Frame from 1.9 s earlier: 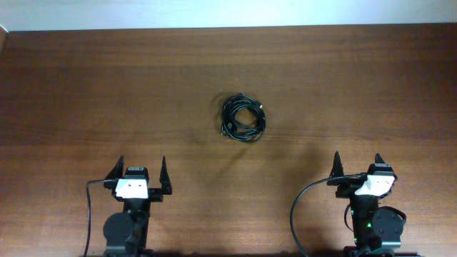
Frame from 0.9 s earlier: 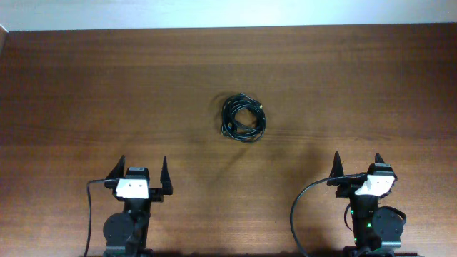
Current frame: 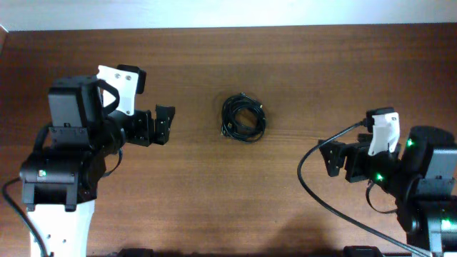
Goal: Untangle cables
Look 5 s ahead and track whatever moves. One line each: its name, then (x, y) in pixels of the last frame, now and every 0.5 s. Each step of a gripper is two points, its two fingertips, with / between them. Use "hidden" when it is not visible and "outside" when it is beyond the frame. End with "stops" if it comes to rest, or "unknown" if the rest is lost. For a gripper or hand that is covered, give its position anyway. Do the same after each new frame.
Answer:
black cable with silver plug: (243, 118) (243, 118) (248, 122) (248, 122) (232, 102) (218, 82) (218, 67) (214, 73) (201, 76) (205, 78) (211, 80)
black USB cable: (243, 118) (243, 118) (248, 122) (248, 121) (233, 100) (220, 80) (220, 70) (216, 74) (203, 76) (206, 78) (211, 80)
black cable with small plugs: (243, 118) (243, 118) (248, 122) (248, 122) (230, 103) (215, 85) (214, 71) (211, 78) (199, 80) (201, 82) (204, 83)
robot's left gripper: (130, 103)/(171, 109) (165, 88)/(199, 89) (198, 119)/(227, 122) (225, 121)/(225, 121) (203, 67)/(203, 67) (202, 69)/(202, 69) (189, 68)/(189, 68) (186, 67)/(186, 67) stops
robot's right gripper: (321, 142)/(357, 136) (332, 89)/(369, 92) (333, 99)/(371, 102) (335, 101)/(369, 103) (326, 102)/(359, 102) (226, 96)/(245, 72) (244, 74)/(266, 53) (237, 82)/(259, 63) (221, 88)/(239, 70) (262, 57)/(291, 36) (224, 93)/(237, 64)

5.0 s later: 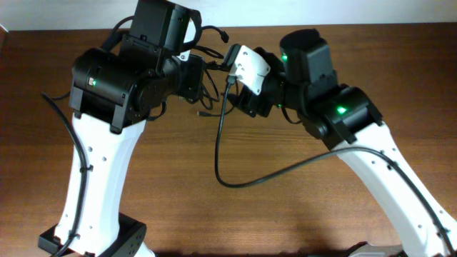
black cable with silver plug: (211, 80) (211, 77) (211, 74) (265, 61) (330, 76) (394, 100) (393, 59) (399, 80) (402, 88) stops
black USB cable: (211, 80) (212, 79) (213, 76) (177, 74) (179, 84) (194, 97) (200, 90) (203, 90) stops
black cable with small plugs: (204, 83) (204, 81) (204, 80) (152, 67) (153, 81) (169, 101) (177, 98) stops
robot's left gripper: (184, 67)/(184, 67) (183, 65)/(183, 65) (183, 65)/(183, 65) (99, 63)/(99, 63) (61, 73)/(61, 73) (124, 70)/(124, 70) (137, 62)/(137, 62) stops
robot's right gripper: (224, 93)/(237, 64) (215, 75)/(228, 46) (223, 57)/(226, 51) (327, 38)/(328, 38) outside outside outside outside (444, 33)/outside (338, 73)/(363, 62) (301, 60)/(324, 83)

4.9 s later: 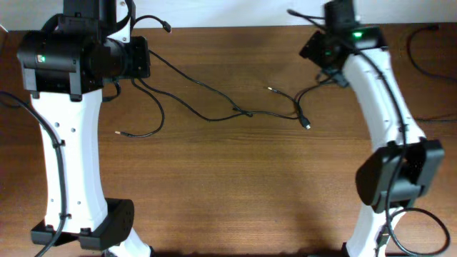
black cable with silver plug: (402, 91) (402, 91) (402, 91) (402, 91) (402, 90) (401, 85) (405, 71) (414, 71) (421, 70) stops
black USB cable: (204, 93) (204, 93) (204, 94) (204, 94) (203, 94) (200, 93) (193, 94) (193, 94) (193, 94) (193, 94) (235, 74)
black cable with small plugs: (175, 98) (174, 99) (174, 100) (174, 101) (174, 100) (174, 99) (174, 98) (174, 98) (174, 98) (174, 98) (218, 71)
robot's left gripper: (134, 59)/(134, 59) (134, 61)/(134, 61) (134, 62)/(134, 62) (134, 62)/(134, 62) (134, 63)/(134, 63) (134, 62)/(134, 62) (134, 62)/(134, 62) (134, 60)/(134, 60) (134, 60)/(134, 60) (134, 60)/(134, 60) (194, 39)/(194, 39)
robot's right gripper: (310, 54)/(337, 76) (305, 76)/(325, 99) (290, 92)/(305, 115) (302, 94)/(310, 112) (297, 97)/(303, 110) (302, 57)/(302, 57) (400, 11)/(400, 11) (429, 65)/(429, 65) (423, 46)/(445, 67) (313, 52)/(341, 54) (276, 53)/(304, 38)

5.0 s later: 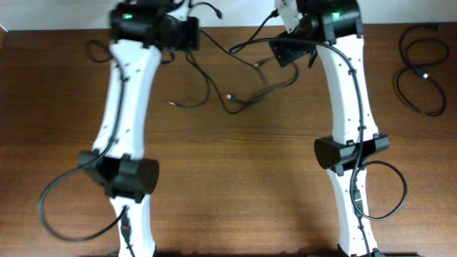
black USB cable: (232, 74) (274, 85) (272, 76) (268, 82) (258, 84) (258, 85) (264, 78) (272, 70) stops
black cable with small plugs: (216, 70) (242, 86) (244, 72) (235, 75) (239, 74) stops
robot's left gripper: (187, 36)/(187, 36) (235, 64)/(236, 64) (233, 41)/(237, 41) (211, 37)/(247, 41) (181, 17)/(223, 21) (174, 18)/(216, 23) (174, 20)/(215, 25) (173, 26)/(214, 31) (172, 25)/(214, 30) (172, 24)/(214, 29) (136, 22)/(179, 21)
robot's right gripper: (276, 55)/(303, 40) (289, 48)/(318, 34) (290, 48)/(319, 34) (284, 50)/(312, 36) (269, 96)/(276, 79) (268, 123)/(268, 121) (263, 76)/(263, 75) (289, 10)/(289, 10) (251, 100)/(275, 88) (248, 114)/(264, 93) (246, 113)/(260, 91)

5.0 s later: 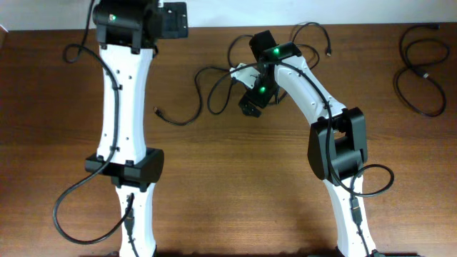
black USB cable: (272, 70) (271, 71) (301, 80) (357, 100) (425, 142) (448, 166) (450, 178) (440, 176) (437, 173) stops
black cable with small plugs: (241, 73) (241, 73) (242, 84) (243, 97) stops
robot's left gripper: (135, 22)/(177, 21) (137, 23)/(179, 22) (138, 26)/(180, 25) (139, 30)/(181, 29) stops
robot's right gripper: (245, 113)/(260, 90) (250, 107)/(253, 101) (283, 64)/(283, 64) outside outside outside outside outside outside (419, 86)/outside (426, 152)/(426, 184)

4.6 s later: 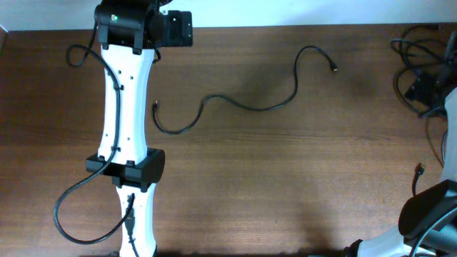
black USB cable: (437, 173) (437, 173) (437, 173) (437, 173) (438, 168) hidden hidden hidden (438, 104) stops
robot's right gripper: (422, 98)/outside (425, 172)/(416, 200) (456, 210)/(427, 226) (439, 204)/(430, 227) (442, 209)/(442, 209) (456, 119)/(456, 119) outside outside outside (305, 77)/(333, 70) (263, 105)/(276, 77)

